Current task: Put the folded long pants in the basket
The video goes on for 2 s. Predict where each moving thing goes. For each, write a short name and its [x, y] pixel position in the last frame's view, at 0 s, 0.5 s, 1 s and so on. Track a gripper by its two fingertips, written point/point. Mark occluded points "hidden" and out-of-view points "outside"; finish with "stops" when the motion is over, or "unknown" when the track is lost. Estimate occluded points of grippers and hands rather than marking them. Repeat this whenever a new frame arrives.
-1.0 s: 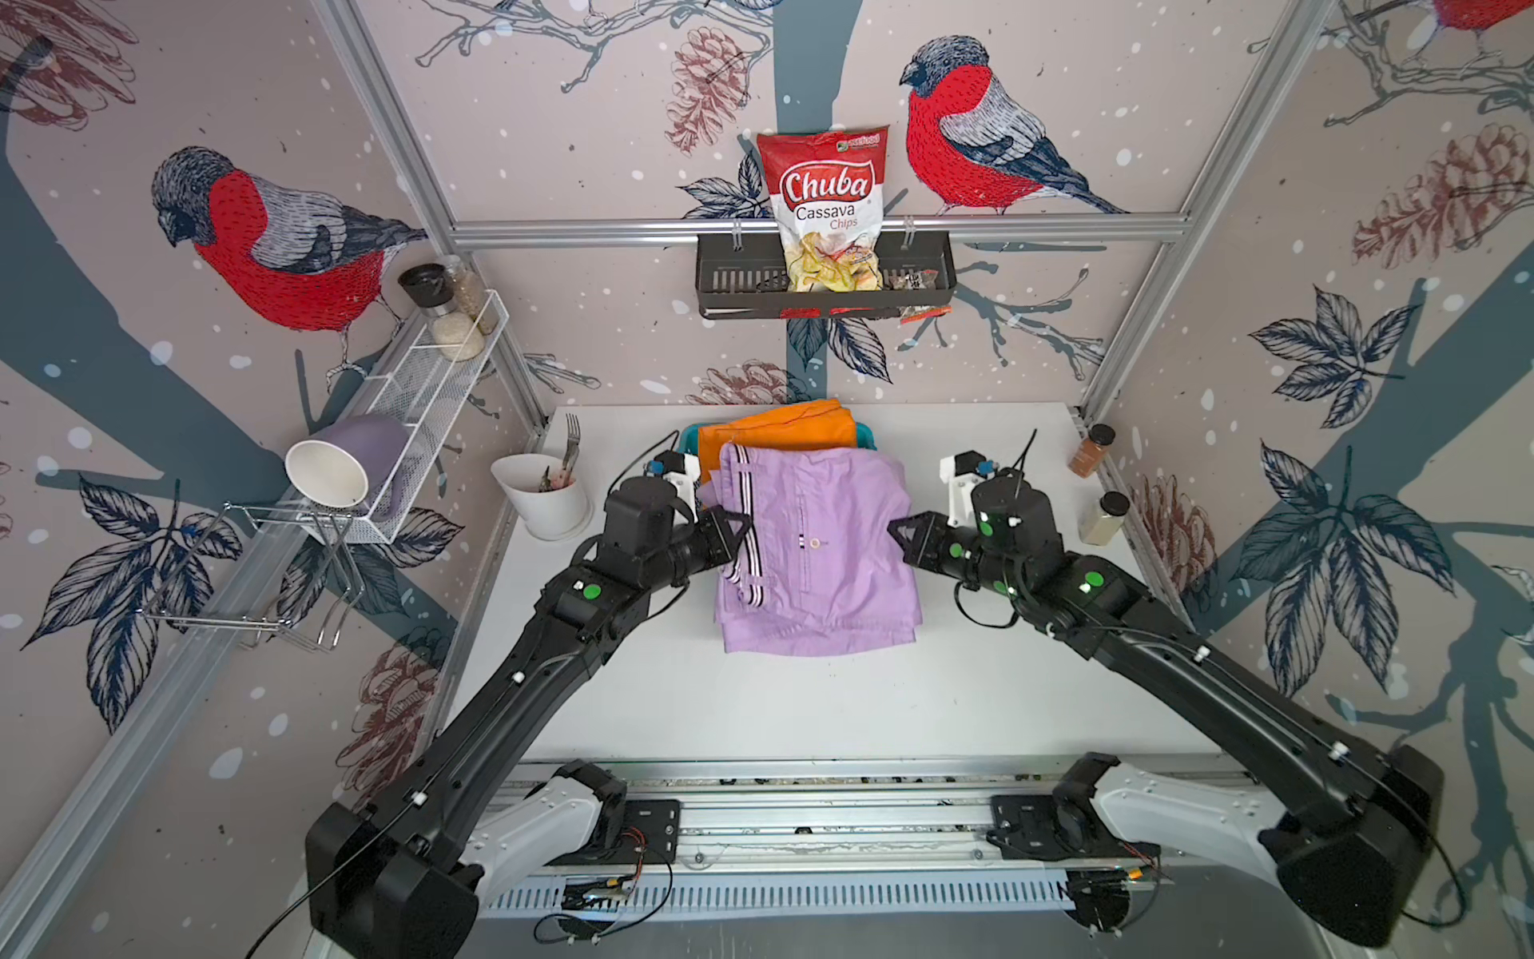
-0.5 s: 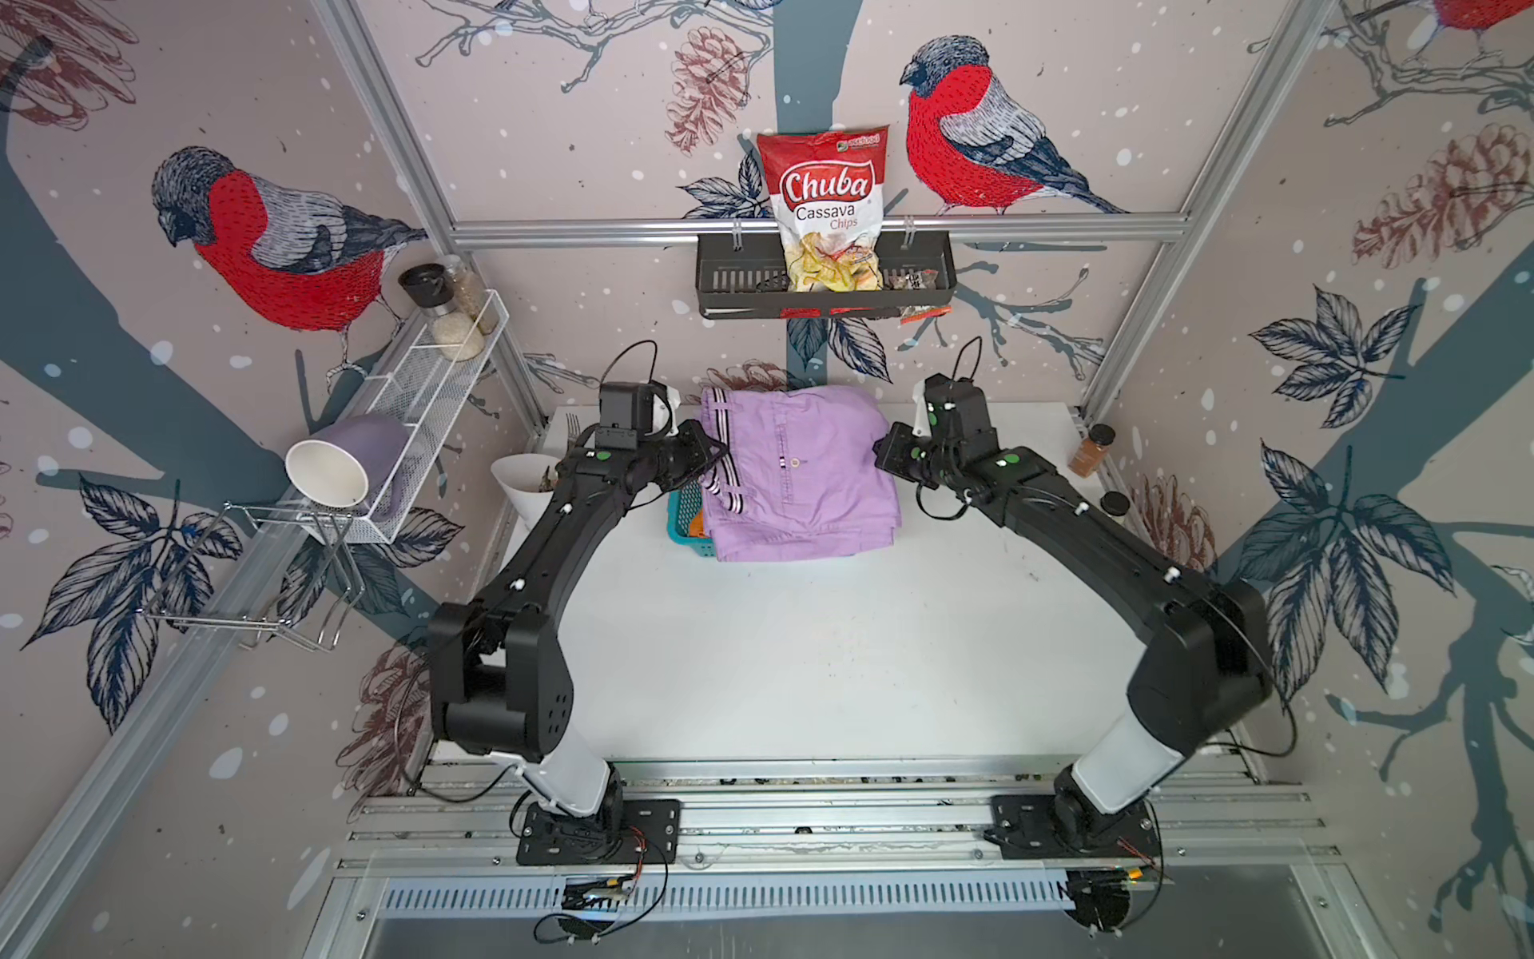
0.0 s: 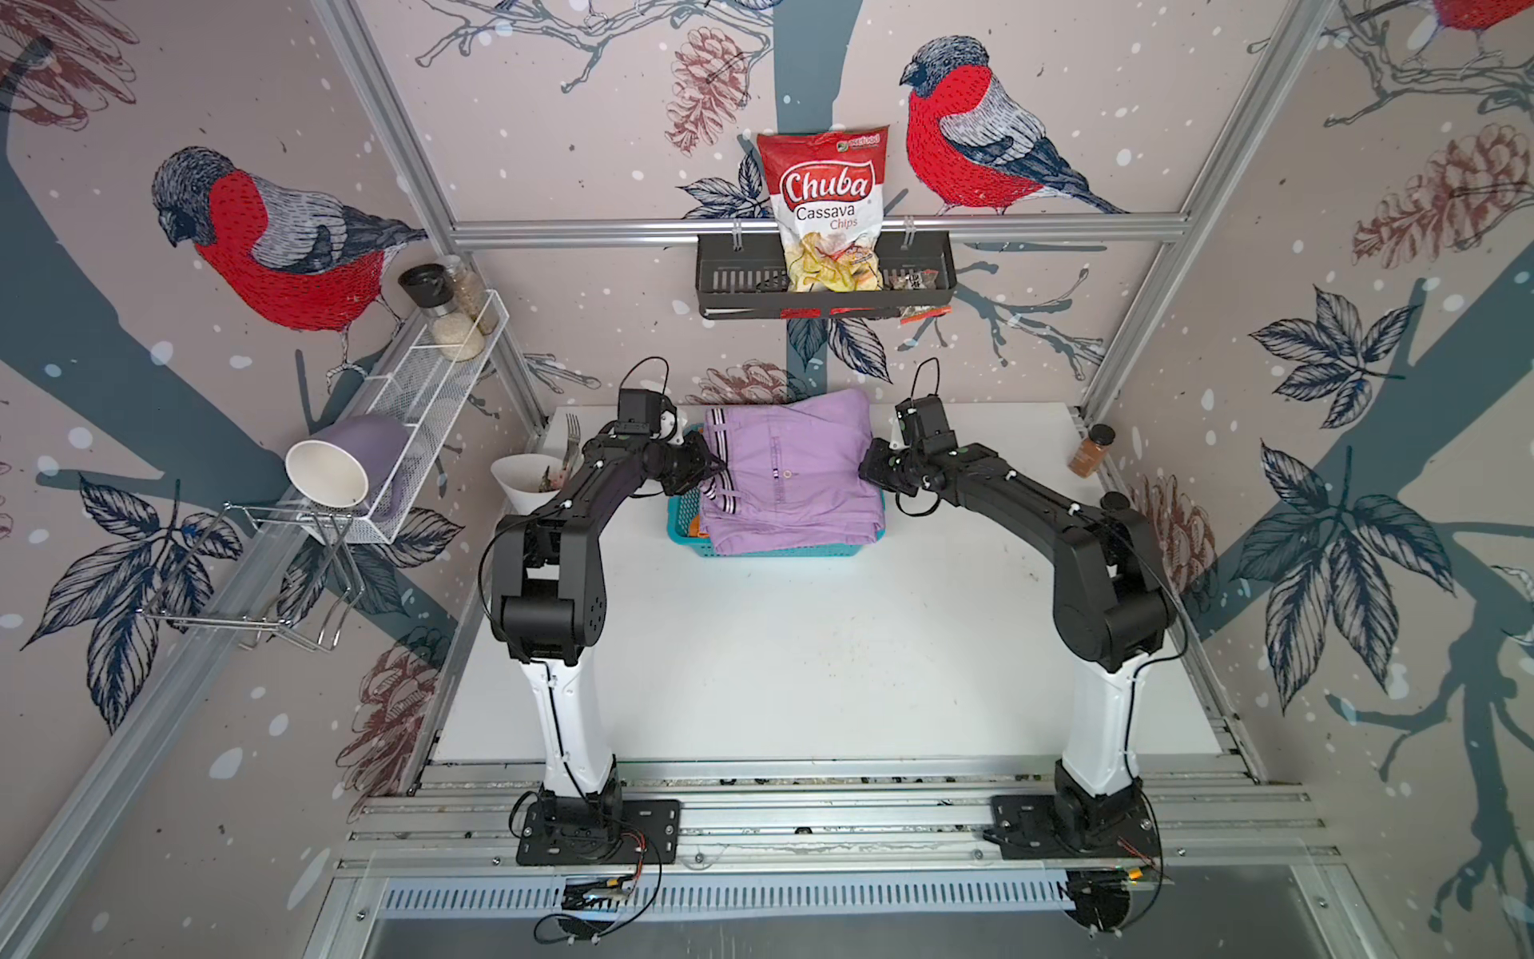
robot's left gripper: [719, 467]/[723, 464] [661, 473]/[708, 445] [550, 581]/[602, 544] [534, 602]/[584, 564] [575, 552]/[631, 538]
robot's right gripper: [860, 466]/[863, 468] [863, 451]/[900, 467] [988, 529]/[1047, 540] [1039, 536]/[1103, 557] [1017, 534]/[1077, 547]

